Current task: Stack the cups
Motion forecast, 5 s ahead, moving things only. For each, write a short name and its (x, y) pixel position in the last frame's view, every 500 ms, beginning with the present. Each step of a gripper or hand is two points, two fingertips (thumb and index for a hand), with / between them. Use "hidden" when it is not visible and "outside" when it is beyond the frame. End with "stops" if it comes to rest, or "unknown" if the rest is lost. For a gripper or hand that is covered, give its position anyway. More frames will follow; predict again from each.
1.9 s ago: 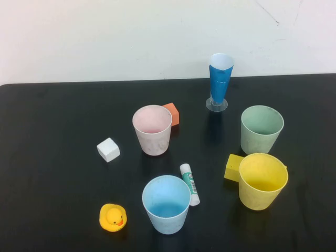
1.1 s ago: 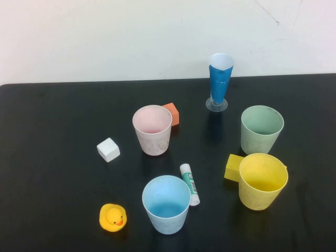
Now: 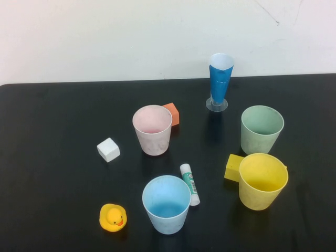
pink cup: (152, 130) (152, 130) (152, 130) (152, 130) (152, 130) (151, 126) (153, 138) (159, 176) (163, 196) stops
robot's left gripper: outside outside outside (25, 96)/(25, 96) (116, 81)/(140, 89) (137, 119)/(152, 127) (145, 99)/(146, 100) (155, 170)/(156, 170) (149, 154)/(162, 168) (120, 39)/(120, 40) (58, 126)/(58, 126)
robot's right gripper: outside outside outside outside outside outside outside outside outside (320, 151)/(321, 149) (271, 174)/(278, 156)

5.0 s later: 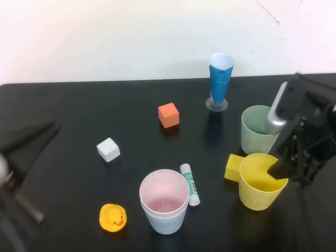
yellow cup: (262, 181) (255, 134) (261, 113) (263, 123) (264, 107) (197, 110) (173, 140) (164, 176) (162, 189) stops
green cup: (261, 131) (261, 131) (261, 131) (261, 132) (261, 113) (192, 116) (170, 146) (164, 181) (162, 195) stops
robot's left gripper: (58, 126)/(58, 126) (46, 165)/(47, 166) (56, 179)/(57, 179) (57, 178)/(57, 178) (57, 178)/(57, 178) (57, 176)/(57, 176) stops
robot's right gripper: (271, 174)/(278, 156) (258, 153)/(258, 152) (280, 75)/(280, 74) (264, 116)/(268, 110) (261, 118)/(263, 115) (188, 81)/(189, 79) (176, 156)/(177, 154) (163, 168)/(165, 162) (169, 97)/(171, 90) outside outside

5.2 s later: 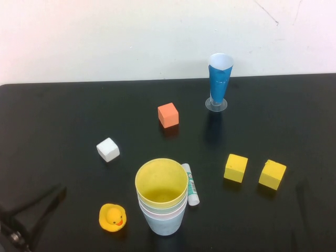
robot's left gripper: (64, 188)/(64, 188) (70, 235)/(70, 235) outside outside outside stops

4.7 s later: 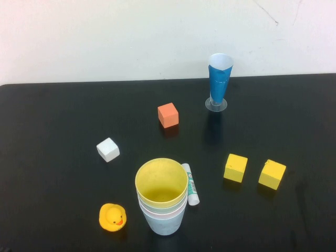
pink cup: (163, 200) (163, 200) (163, 200) (163, 200) (163, 199) (164, 195) (164, 193) (166, 192) (169, 190) (169, 193) (217, 184)
yellow cup: (162, 189) (162, 189) (162, 189) (162, 189) (165, 180) (181, 133) (218, 110) (274, 120) stops
green cup: (162, 195) (162, 195) (162, 195) (162, 195) (162, 194) (163, 190) (164, 188) (166, 187) (163, 135) (155, 124) (153, 124)
light blue cup: (163, 206) (163, 206) (163, 206) (163, 206) (163, 206) (164, 202) (165, 200) (167, 199) (169, 197) (168, 200) (165, 198)
human hand: outside outside outside outside (271, 215)/(286, 204) (214, 156)/(226, 140) (184, 144)/(186, 125) (189, 196)/(176, 177) (172, 147)/(166, 133) (183, 198)/(175, 182) (227, 205)/(222, 186)

